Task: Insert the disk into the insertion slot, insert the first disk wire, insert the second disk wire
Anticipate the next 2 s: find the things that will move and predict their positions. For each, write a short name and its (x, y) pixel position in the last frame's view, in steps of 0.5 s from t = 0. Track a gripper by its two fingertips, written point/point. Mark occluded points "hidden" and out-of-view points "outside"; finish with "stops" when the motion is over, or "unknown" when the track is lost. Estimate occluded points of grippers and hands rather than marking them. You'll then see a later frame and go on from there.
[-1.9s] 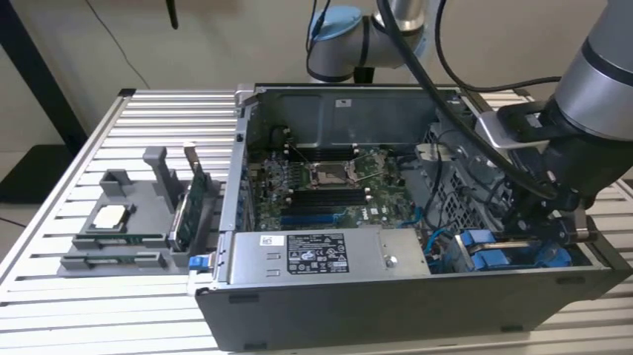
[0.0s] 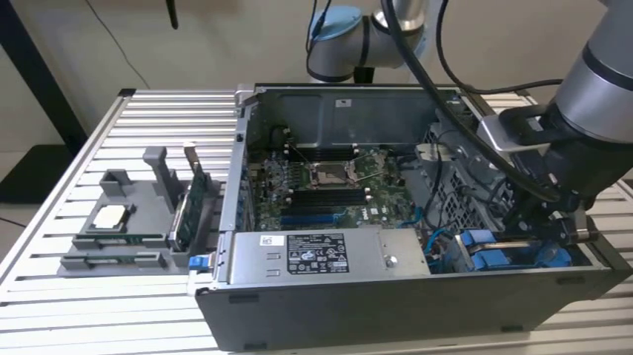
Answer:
gripper: (514, 225)/(516, 229) (513, 227)/(515, 231) (514, 220)/(519, 230) (518, 214)/(524, 224) (519, 212)/(525, 222)

